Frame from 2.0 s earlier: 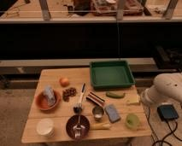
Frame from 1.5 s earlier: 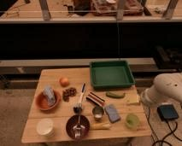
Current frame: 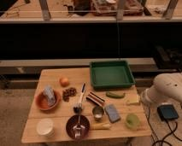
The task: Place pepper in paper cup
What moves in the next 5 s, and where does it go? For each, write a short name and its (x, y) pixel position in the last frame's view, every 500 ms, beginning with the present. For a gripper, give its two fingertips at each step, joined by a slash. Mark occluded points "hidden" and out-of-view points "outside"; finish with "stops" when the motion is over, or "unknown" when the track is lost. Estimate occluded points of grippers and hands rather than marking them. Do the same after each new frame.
robot's right gripper: (149, 112)/(127, 105) (145, 108)/(124, 100) (139, 95)/(120, 85) (137, 95)/(119, 84) (127, 98)/(117, 81) (126, 100)/(118, 82) (125, 107)/(115, 91) (121, 109)/(112, 93) (118, 108)/(111, 92) (117, 104)/(111, 93) (117, 104)/(112, 94)

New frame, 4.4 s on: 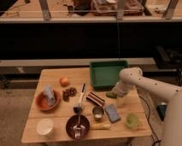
green pepper: (115, 96) (115, 96) (115, 97) (115, 97) (105, 96) (94, 95) (76, 104) (57, 120) (49, 128) (48, 126) (47, 128)
robot's right gripper: (117, 104)/(111, 93) (117, 104)/(112, 93) (116, 102)/(113, 96) (116, 101)/(113, 94) (112, 97)/(108, 90) (98, 98)/(92, 91) (80, 105)/(73, 98) (60, 118)/(50, 113) (55, 125)/(45, 122) (53, 123)/(43, 121) (52, 125)/(42, 123)

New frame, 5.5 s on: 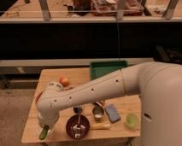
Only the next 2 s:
robot's right gripper: (50, 128)/(40, 126) (49, 128)/(38, 126) (52, 129)/(33, 126) (52, 128)/(33, 125) (53, 124)/(34, 119)

